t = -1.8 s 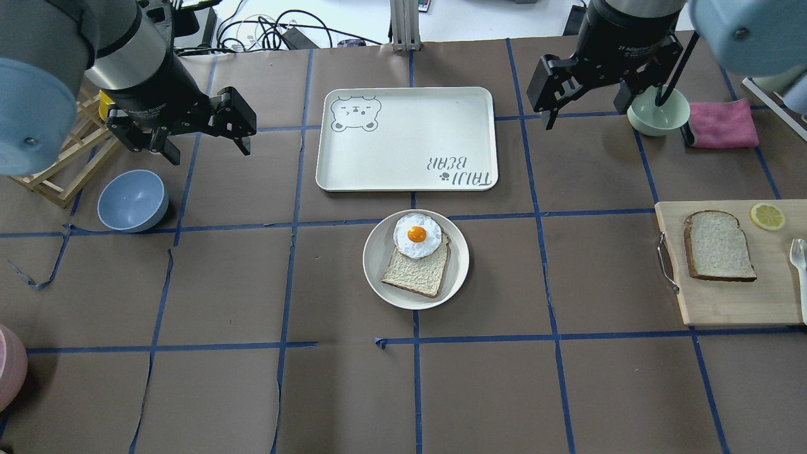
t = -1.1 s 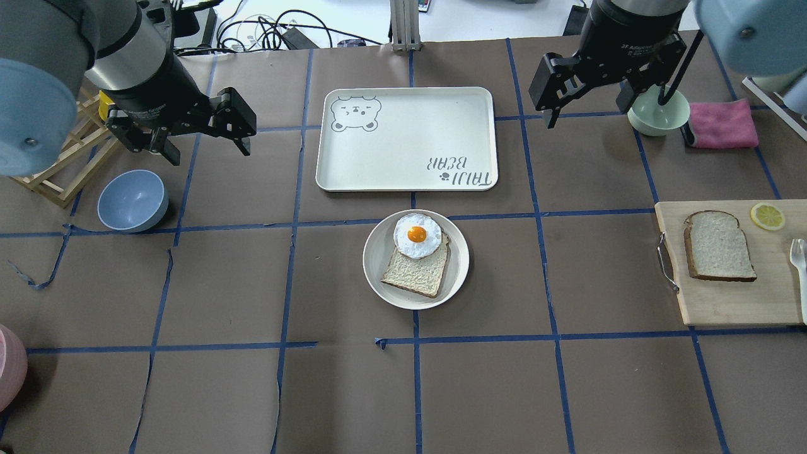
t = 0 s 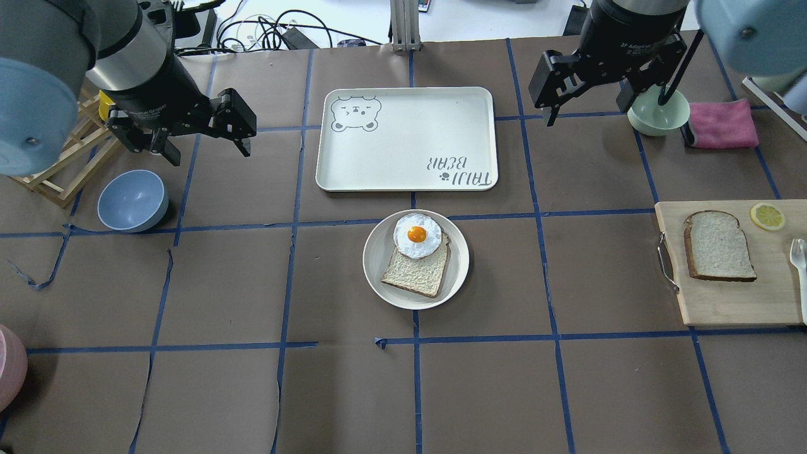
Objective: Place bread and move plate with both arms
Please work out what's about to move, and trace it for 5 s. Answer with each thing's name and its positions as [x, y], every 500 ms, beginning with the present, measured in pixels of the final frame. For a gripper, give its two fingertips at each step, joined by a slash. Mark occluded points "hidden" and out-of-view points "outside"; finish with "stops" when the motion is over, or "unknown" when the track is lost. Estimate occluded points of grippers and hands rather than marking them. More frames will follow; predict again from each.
bread slice with dark crust: [719, 246] [719, 246] [719, 246] [719, 246] [719, 246] [719, 246] [719, 246] [719, 246] [723, 247] [732, 247] [736, 245]
robot's right gripper: [549, 120]/[618, 108] [551, 120]/[619, 110] [584, 122]/[654, 112] [670, 185]/[733, 184] [681, 229]/[736, 227] [678, 238]/[730, 236] [680, 240]/[727, 238] [679, 242]/[725, 240] [689, 246]/[718, 245] [703, 247]/[712, 246] [716, 239]/[727, 238]

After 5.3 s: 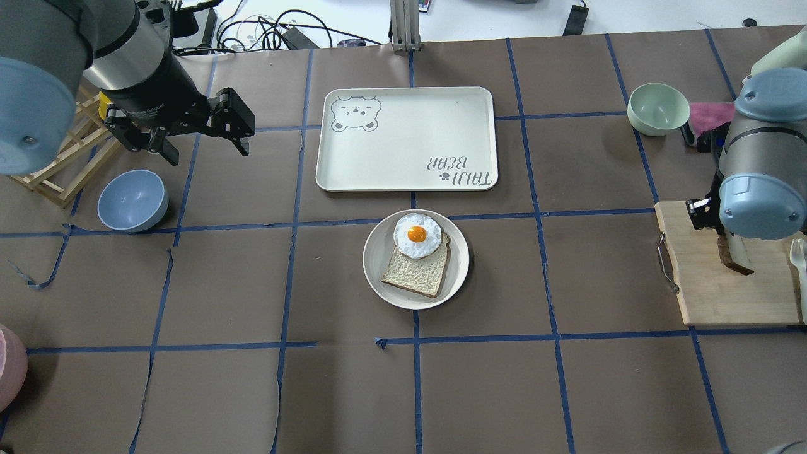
bread slice with dark crust: [734, 241] [679, 202] [554, 180] [473, 228] [438, 254] [431, 262] stops
robot's left gripper: [180, 160]/[244, 151] [179, 160]/[244, 151] [180, 160]/[244, 151] [180, 160]/[244, 151] [179, 160]/[244, 151] [179, 160]/[244, 151] [179, 160]/[243, 151] [179, 160]/[243, 151] [181, 161]/[245, 152] [206, 189]/[266, 179] [277, 247]/[328, 229]
robot's right gripper: [717, 231]/[727, 230] [678, 180]/[686, 179] [548, 164]/[555, 164] [454, 214]/[460, 215] [425, 242]/[431, 244] [419, 247]/[425, 248] [416, 244]/[423, 246] [402, 234]/[432, 244] [398, 194]/[439, 203] [465, 127]/[522, 122] [512, 123]/[573, 105]

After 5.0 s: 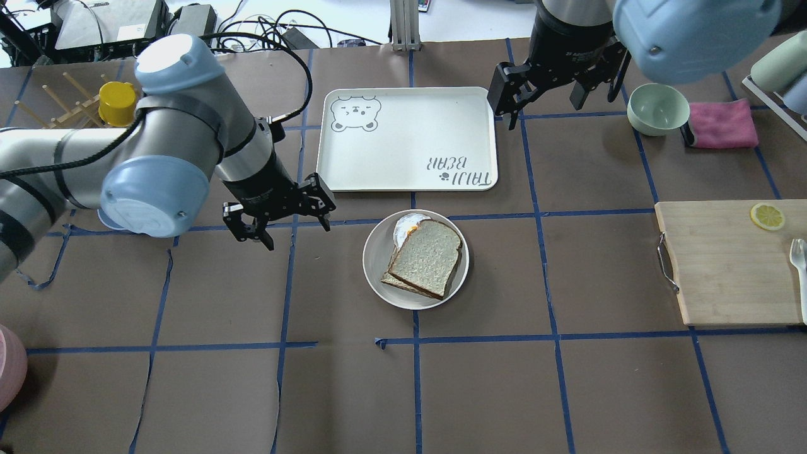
bread slice with dark crust: [426, 259] [426, 259] [426, 259] [424, 259] [418, 244] [409, 206] [403, 168] [410, 137] stops
round white plate: [416, 259] [416, 259] [416, 259] [414, 260] [407, 246] [398, 208] [392, 172] [398, 141] stops
bread slice with light crust: [417, 264] [417, 264] [417, 264] [415, 264] [409, 250] [400, 212] [395, 176] [401, 145] stops
fried egg: [417, 235] [417, 235] [417, 235] [415, 235] [408, 221] [398, 184] [391, 148] [397, 119] stops
robot's left gripper: [275, 246]/[326, 228] [323, 279]/[368, 262] [344, 288]/[380, 273] [356, 281]/[374, 274] [361, 273]/[363, 272] [343, 240]/[345, 239] [345, 189]/[346, 189] [355, 158]/[356, 157] [360, 158]/[361, 157] [356, 159]/[365, 153] [326, 158]/[362, 136]
robot's right gripper: [511, 123]/[573, 105] [524, 119]/[591, 102] [543, 123]/[610, 108] [555, 121]/[623, 108] stops

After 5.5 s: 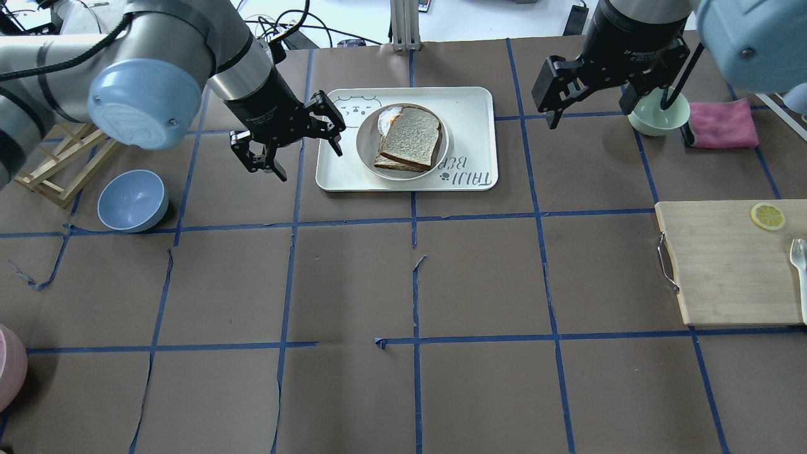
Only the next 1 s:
robot's left gripper: [288, 176]/[338, 152] [221, 189]/[284, 178] [195, 155]/[259, 157]

